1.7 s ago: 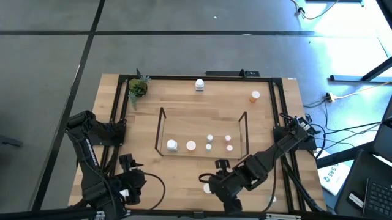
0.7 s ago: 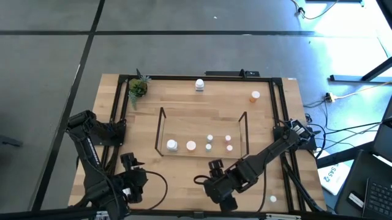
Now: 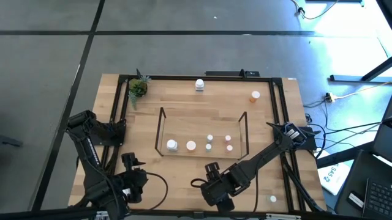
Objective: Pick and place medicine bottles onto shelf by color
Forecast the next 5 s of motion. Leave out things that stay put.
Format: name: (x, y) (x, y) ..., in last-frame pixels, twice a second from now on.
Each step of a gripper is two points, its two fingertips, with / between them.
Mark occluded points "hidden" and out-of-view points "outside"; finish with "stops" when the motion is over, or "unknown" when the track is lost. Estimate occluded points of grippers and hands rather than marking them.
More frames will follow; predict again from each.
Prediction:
robot's right gripper: (213, 197)/(209, 184) (212, 197)/(208, 185) (209, 199)/(206, 186) (206, 194)/(202, 177) (207, 195)/(206, 177) (208, 197)/(207, 180) (208, 196)/(208, 179) (207, 196)/(207, 180) (206, 194)/(207, 183) (203, 193)/(204, 183) (198, 190)/(200, 180)

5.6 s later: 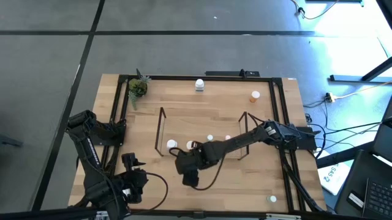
orange bottle with white cap: (191, 147) hidden hidden hidden hidden hidden (195, 126) (195, 126) (195, 125) (195, 125) hidden
robot's right gripper: (187, 171)/(190, 162) (186, 165)/(189, 155) (188, 158)/(190, 149) (188, 150)/(191, 142) (191, 142)/(193, 133) (192, 141)/(194, 132) (191, 147)/(193, 138) (191, 147)/(193, 138) (190, 147)/(192, 138) (190, 147)/(192, 137) (191, 145)/(193, 135)

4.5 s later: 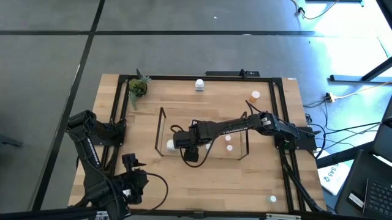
square white bottle: (172, 146) (172, 146) (172, 146) (172, 146) (172, 146) (172, 146) (171, 143) (170, 138) (169, 136) (169, 134) (170, 130)
robot's right gripper: (190, 147)/(192, 137) (190, 145)/(193, 135) (193, 142)/(195, 131) (188, 155)/(190, 143) (177, 171)/(176, 159) (174, 165)/(173, 154) (171, 160)/(171, 149) (170, 154)/(171, 143) (166, 156)/(167, 145) (166, 151)/(167, 140) (166, 145)/(167, 134)

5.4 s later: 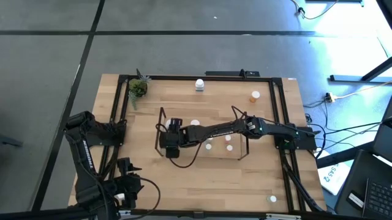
square white bottle: (124, 194) (124, 194) (124, 194) (124, 194) (124, 194) (125, 193) (125, 192) (126, 192) (126, 192) (126, 192) (133, 186)
robot's left gripper: (141, 170)/(144, 185) (141, 170)/(144, 185) (137, 172)/(139, 187) (124, 183)/(124, 199) (116, 190)/(117, 206) (120, 187)/(121, 202) (123, 183)/(124, 197) (123, 182)/(124, 196) (124, 182)/(126, 196) (123, 188)/(125, 195) (123, 190)/(124, 197)
robot's right gripper: (167, 141)/(168, 130) (168, 145)/(168, 134) (175, 165)/(175, 153) (183, 185)/(181, 173) stops

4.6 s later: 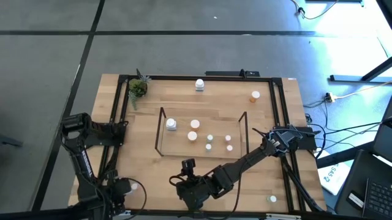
square white bottle: (126, 192) (135, 185) (145, 178) hidden hidden hidden hidden hidden hidden hidden hidden
robot's left gripper: (123, 188)/(125, 195) (124, 188)/(125, 196) (144, 172)/(144, 180) (165, 150)/(163, 158) (171, 133)/(170, 141) (175, 136)/(174, 143) (176, 136)/(175, 142) (173, 134)/(172, 140) stops
robot's right gripper: (180, 189)/(178, 176) (182, 187)/(180, 175) (186, 183)/(185, 170) (195, 174)/(197, 161) (205, 176)/(207, 162) (209, 174)/(213, 161) (209, 173)/(213, 161) (206, 169)/(212, 156) (204, 164)/(210, 152) stops

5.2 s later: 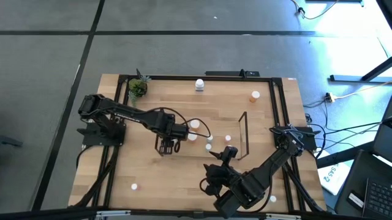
robot's left gripper: (172, 133)/(171, 141) (172, 132)/(171, 141) (172, 131)/(172, 140) (171, 132)/(170, 141) (173, 132)/(172, 141) (178, 134)/(176, 143) (166, 154)/(164, 164) (144, 178)/(143, 188) (137, 184)/(137, 195) (132, 183)/(132, 194) (132, 186)/(131, 196)
robot's right gripper: (205, 164)/(210, 152) (204, 164)/(210, 152) (204, 164)/(210, 152) (204, 164)/(210, 152) (204, 164)/(210, 152) (204, 164)/(210, 152) (204, 164)/(210, 152) (204, 164)/(210, 152) (204, 167)/(210, 155) (207, 173)/(211, 160) (207, 177)/(209, 164)

